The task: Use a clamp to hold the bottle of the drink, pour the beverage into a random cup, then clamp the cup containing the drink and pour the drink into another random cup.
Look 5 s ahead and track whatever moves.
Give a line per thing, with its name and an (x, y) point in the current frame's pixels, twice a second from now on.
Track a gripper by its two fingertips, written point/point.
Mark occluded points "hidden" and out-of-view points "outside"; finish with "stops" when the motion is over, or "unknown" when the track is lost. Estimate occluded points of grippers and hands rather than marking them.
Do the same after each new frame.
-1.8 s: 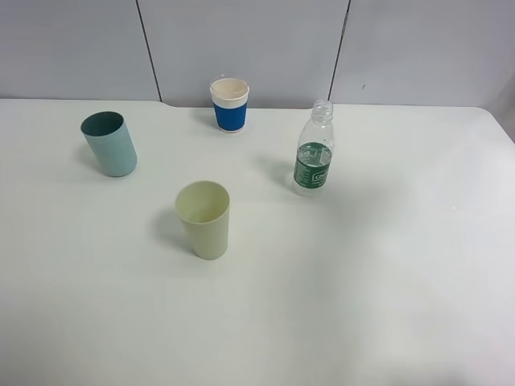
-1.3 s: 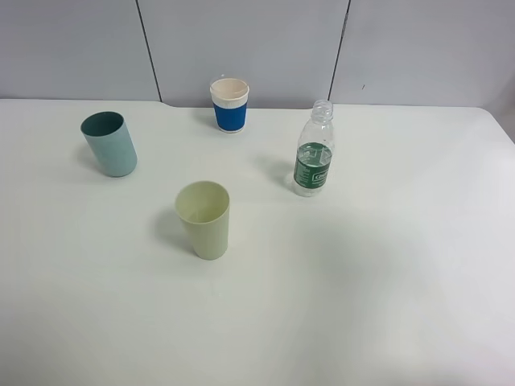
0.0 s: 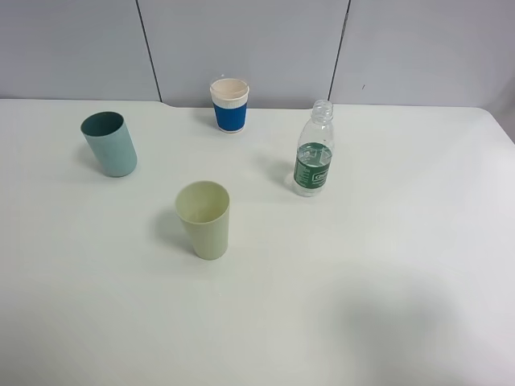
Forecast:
black robot gripper: outside outside outside outside outside outside outside outside outside (25, 230)/(0, 173) (64, 249)/(23, 197)

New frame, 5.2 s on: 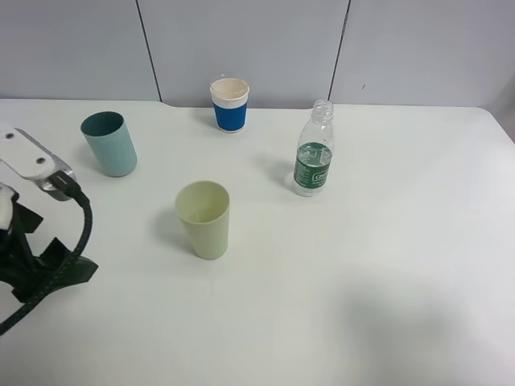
black robot gripper: (97, 266)/(43, 218) (139, 261)/(86, 217) (145, 271)/(95, 226) (151, 280)/(104, 235) (160, 282)/(114, 236) (172, 271)/(125, 225) (183, 263)/(136, 216) (194, 265)/(150, 216) (206, 266)/(163, 216) (224, 252)/(181, 202) (241, 243)/(196, 194)

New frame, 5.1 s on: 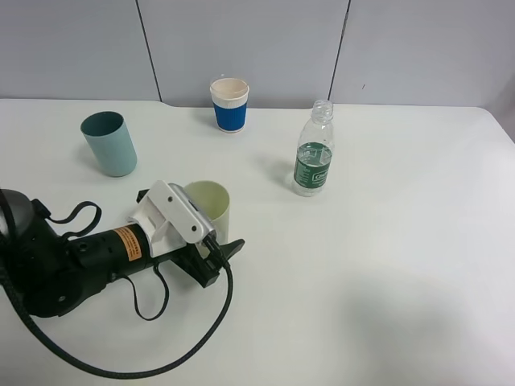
pale green cup: (204, 220) (213, 214) (211, 212) (168, 184) (120, 170) (72, 157) (27, 151) (8, 151) (13, 124) (18, 97) (37, 88)
black robot gripper: (245, 241)/(200, 193) (238, 234)/(204, 200) (237, 232)/(201, 199) (200, 201)/(154, 178) (157, 185)/(108, 168) (114, 171)/(62, 159) (74, 164)/(20, 155) (51, 167)/(1, 157) (49, 139)/(3, 124) (47, 111)/(6, 91) (60, 107)/(25, 79)

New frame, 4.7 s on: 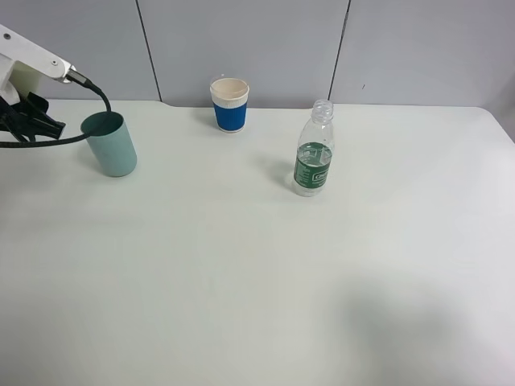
pale green cup: (19, 87) (47, 88) (58, 98) (54, 92) (49, 87) (47, 83) (43, 76) (42, 70) (42, 64) (44, 55) (51, 42)
black robot gripper: (46, 101)/(7, 79) (68, 110)/(35, 79) (76, 123)/(43, 85) (68, 120)/(37, 80) (60, 117)/(31, 74) (55, 115)/(29, 70) (50, 112)/(27, 62) (46, 107)/(26, 55) (41, 100)/(26, 47) (38, 91)/(28, 36) (40, 74)/(37, 20)

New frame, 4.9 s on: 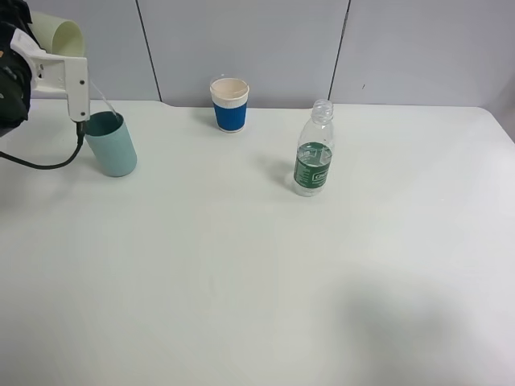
pale green cup: (51, 42) (50, 45) (51, 46) (43, 44) (23, 60) (45, 116) (92, 159) (130, 196) (148, 203) (160, 199) (171, 199)
black robot gripper: (40, 74)/(37, 19) (38, 77)/(36, 22) (53, 83)/(32, 32) (64, 85)/(19, 43) (59, 95)/(4, 70) (90, 134)/(32, 119) (131, 178)/(81, 150) (163, 216)/(121, 181) (178, 223)/(140, 188) (188, 220)/(153, 184) (197, 220)/(164, 184)

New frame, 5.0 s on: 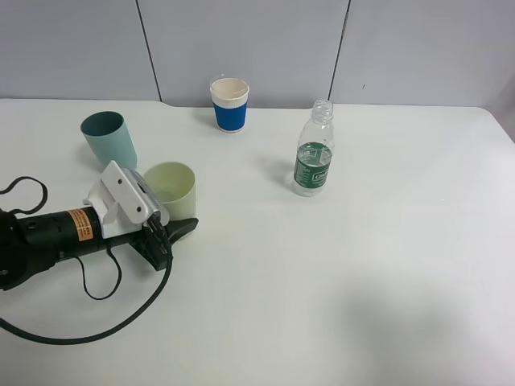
pale green cup: (172, 199) (180, 202) (182, 203) stops
black robot gripper: (198, 220)/(165, 185) (206, 222)/(174, 187) (208, 224)/(176, 189) (210, 225)/(168, 180) (188, 227)/(144, 188) (153, 192)/(98, 162) (124, 150)/(59, 128) (35, 92)/(2, 73) outside outside outside

